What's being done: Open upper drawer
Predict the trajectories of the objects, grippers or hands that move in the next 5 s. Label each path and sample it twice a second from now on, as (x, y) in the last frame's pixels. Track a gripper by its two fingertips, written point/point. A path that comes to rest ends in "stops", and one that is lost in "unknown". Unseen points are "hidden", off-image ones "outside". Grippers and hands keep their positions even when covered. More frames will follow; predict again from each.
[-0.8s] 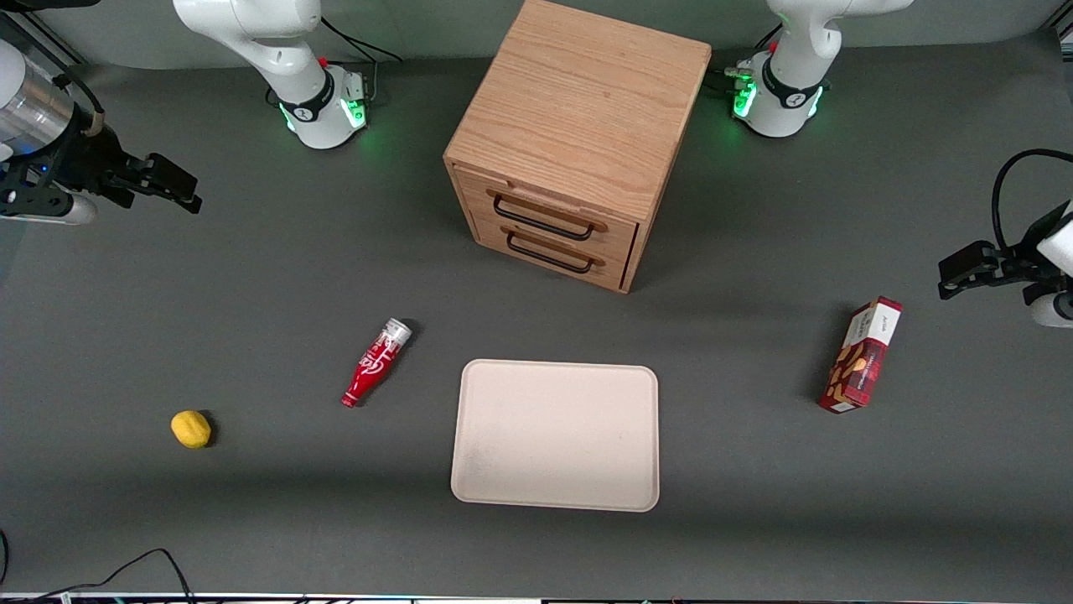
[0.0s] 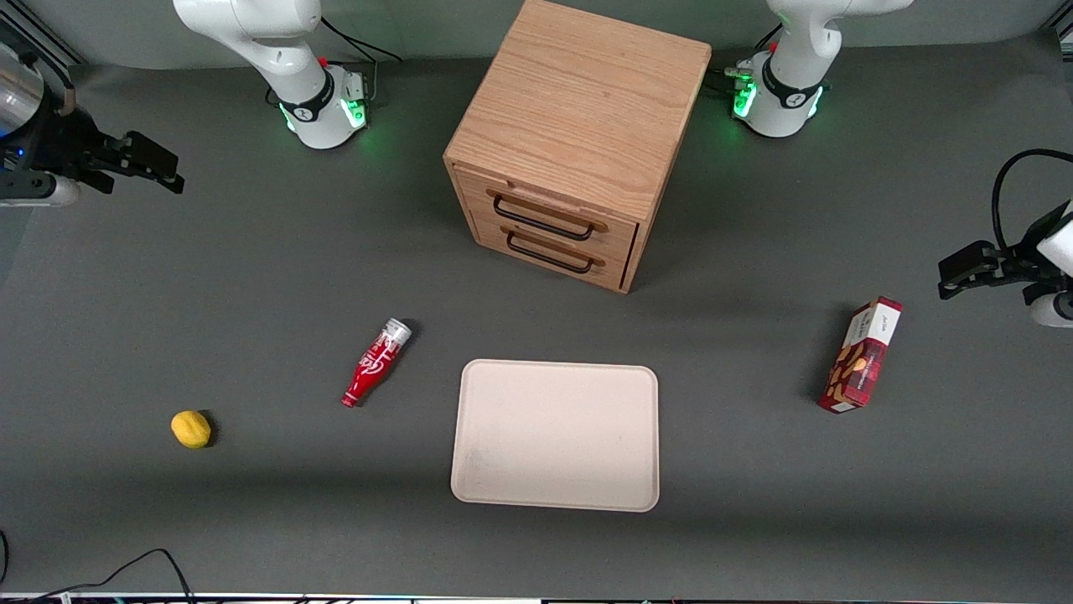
upper wooden drawer with black handle: (562, 169) (562, 169) (562, 169) (562, 169) (562, 169) (562, 169) (562, 169) (560, 174) (550, 199) (537, 228) (528, 247)
gripper: (116, 189)/(180, 189) (183, 195)/(241, 167) (340, 225)/(377, 174) (447, 277)/(476, 226) (500, 282)/(526, 234) (511, 268)/(537, 222) (517, 268)/(543, 222) (520, 276)/(546, 232) (511, 300)/(538, 257) (493, 337)/(523, 296) (481, 358)/(512, 318)

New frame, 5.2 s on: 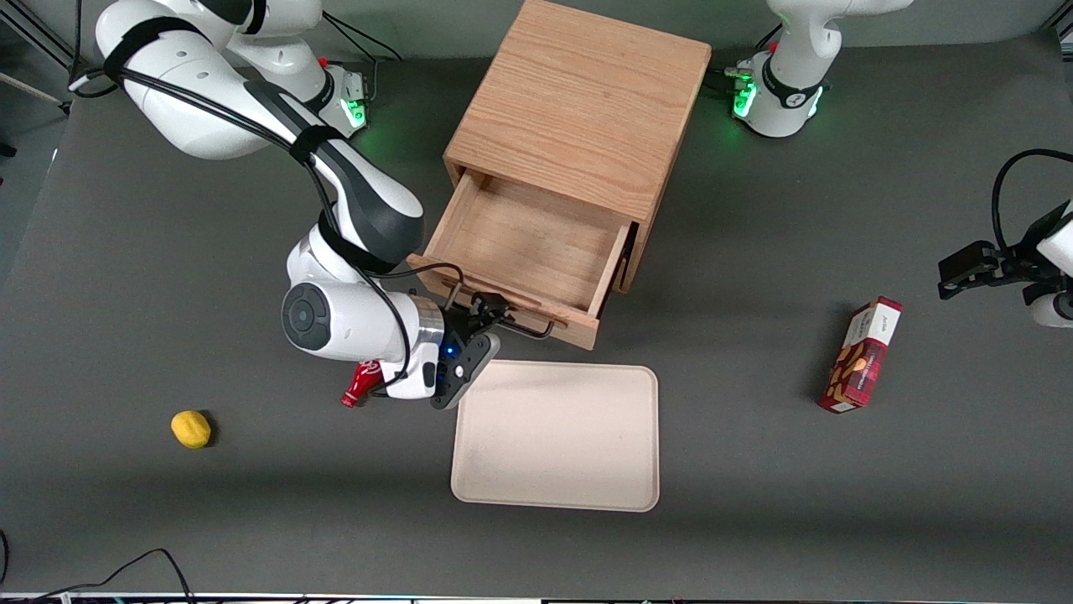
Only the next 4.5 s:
gripper: (479, 360)/(510, 320) (473, 370)/(505, 331) (482, 353)/(512, 310) (482, 350)/(512, 307) (476, 358)/(506, 317) (462, 381)/(494, 340) (432, 389)/(467, 345) (314, 300)/(369, 258) (81, 191)/(150, 183) (137, 162)/(197, 166)

